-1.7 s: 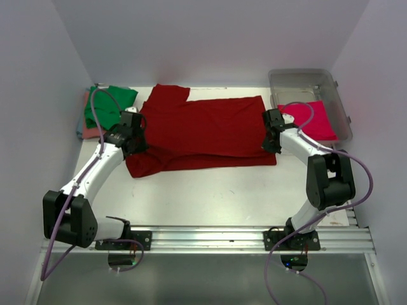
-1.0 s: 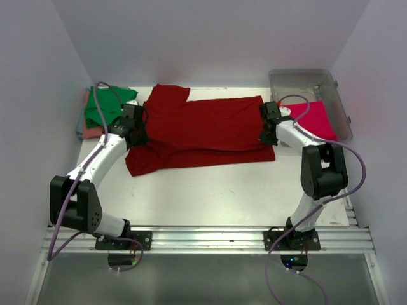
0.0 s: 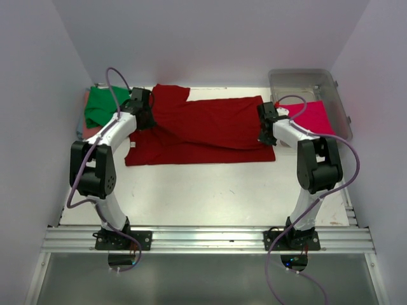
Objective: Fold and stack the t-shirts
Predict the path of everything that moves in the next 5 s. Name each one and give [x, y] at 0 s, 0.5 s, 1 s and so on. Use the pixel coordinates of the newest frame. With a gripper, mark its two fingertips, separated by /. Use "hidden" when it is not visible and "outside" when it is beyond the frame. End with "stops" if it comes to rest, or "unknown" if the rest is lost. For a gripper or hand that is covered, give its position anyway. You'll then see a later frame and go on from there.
robot's left gripper: [149, 126]/[150, 126] [137, 125]/[156, 118] [148, 151]/[163, 145] [165, 150]/[165, 150] [165, 152]/[165, 152] [164, 151]/[164, 151] [145, 149]/[153, 145] [144, 156]/[152, 151] [145, 158]/[153, 153] [147, 162]/[155, 157] [147, 161]/[155, 157]
robot's right gripper: [267, 143]/[267, 143] [257, 135]/[275, 143] [260, 138]/[260, 138] [256, 149]/[256, 149] [251, 145]/[251, 145] [251, 138]/[251, 138] [181, 118]/[190, 115] [165, 146]/[173, 141] [160, 152]/[167, 146] [175, 143]/[184, 135] [168, 138]/[179, 130]

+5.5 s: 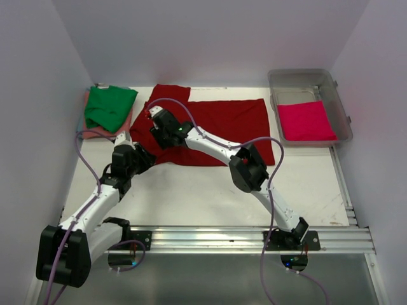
robot's left gripper: [147, 161]/[154, 156] [146, 161]/[154, 157] [146, 161]/[154, 157] [146, 162]/[154, 158] [147, 163]/[154, 159] [147, 164]/[155, 160] [147, 164]/[155, 160] [147, 164]/[155, 160] [155, 156]/[160, 154] [161, 154]/[161, 154] [151, 167]/[151, 167]
robot's right gripper: [162, 144]/[169, 138] [172, 142]/[172, 142] [174, 137]/[174, 137] [180, 123]/[180, 123] [188, 131]/[188, 131] [191, 129]/[191, 129] [189, 124]/[189, 124] [184, 120]/[200, 118] [197, 132]/[216, 131] [226, 135]/[226, 135] [252, 152]/[252, 152]

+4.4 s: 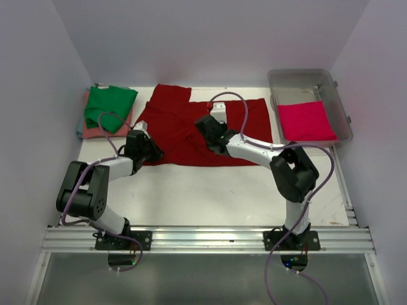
dark red t-shirt: [201, 130] [201, 130] [201, 130] [201, 130] [201, 130] [200, 135] [195, 152] [196, 165] stops
robot's left gripper: [163, 152]/[163, 152] [151, 166]/[151, 166] [151, 165]/[151, 165] [155, 156]/[155, 156] [153, 161]/[153, 161] [153, 160]/[153, 160] [161, 192]/[161, 192] [156, 207]/[156, 207] [147, 183]/[147, 183] [169, 172]/[169, 172] [168, 178]/[168, 178]
robot's right gripper: [221, 133]/[221, 133] [249, 149]/[249, 149] [255, 158]/[255, 158] [254, 158]/[254, 158] [253, 160]/[253, 160] [252, 163]/[252, 163] [250, 175]/[250, 175] [254, 201]/[254, 201] [266, 198]/[266, 198] [247, 171]/[247, 171] [243, 169]/[243, 169]

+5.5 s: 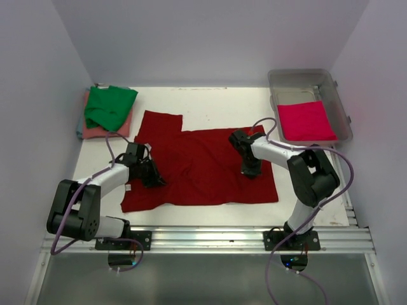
robot's left gripper: [163, 183]/[163, 183] [156, 179]/[156, 179] [150, 171]/[150, 171] [150, 151]/[150, 151] [142, 102]/[156, 96] [139, 112]/[151, 107] [148, 112]/[150, 111] [150, 110]/[157, 109] [152, 108]/[156, 107] [153, 109]/[153, 109] [142, 110]/[142, 110]
robot's right gripper: [253, 177]/[253, 177] [269, 178]/[269, 178] [274, 170]/[274, 170] [255, 147]/[261, 148] [238, 142]/[259, 143] [239, 143]/[261, 143] [239, 144]/[259, 145] [238, 149]/[256, 150] [237, 150]/[255, 151] [246, 148]/[256, 149] [247, 132]/[264, 133]

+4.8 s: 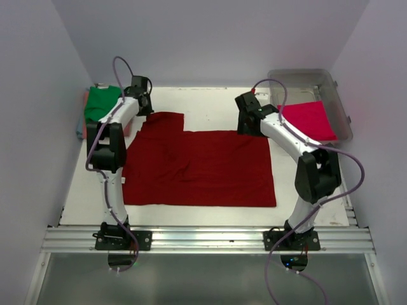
robot's left gripper: [147, 114]/[147, 114] [136, 111]/[136, 111] [133, 112]/[133, 112] [133, 115]/[133, 115] [133, 115]/[133, 115] [129, 118]/[129, 118] [117, 118]/[117, 118] [118, 119]/[118, 119] [119, 119]/[119, 119] [127, 115]/[127, 115] [126, 117]/[126, 117]
robot's right gripper: [247, 133]/[265, 134] [248, 128]/[264, 129] [259, 128]/[270, 130] [258, 129]/[268, 131] [261, 128]/[265, 129] [259, 127]/[270, 130] [249, 115]/[262, 118] [247, 120]/[257, 123] [252, 120]/[252, 120] [254, 120]/[254, 120] [258, 128]/[258, 128]

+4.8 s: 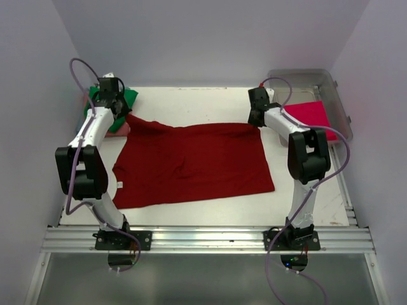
dark red t-shirt: [190, 163] [191, 168] [192, 173] [193, 177] [193, 177] [193, 177] [193, 177] [194, 176] [196, 168] [198, 163] [198, 162]
robot's left gripper: [125, 112]/[125, 112] [123, 129]/[123, 129] [119, 143]/[119, 143] [114, 156]/[114, 156] [114, 168]/[115, 168] [110, 165]/[123, 159] [136, 160]/[136, 160] [145, 175]/[145, 175] [149, 158]/[149, 158] [152, 143]/[152, 143] [160, 135]/[160, 135]
robot's right gripper: [256, 124]/[256, 124] [260, 132]/[260, 132] [263, 142]/[263, 142] [266, 150]/[266, 150] [264, 156]/[266, 156] [263, 153]/[273, 154] [246, 151]/[246, 151] [245, 157]/[245, 157] [246, 157]/[246, 157] [256, 159]/[256, 159] [244, 138]/[250, 139]

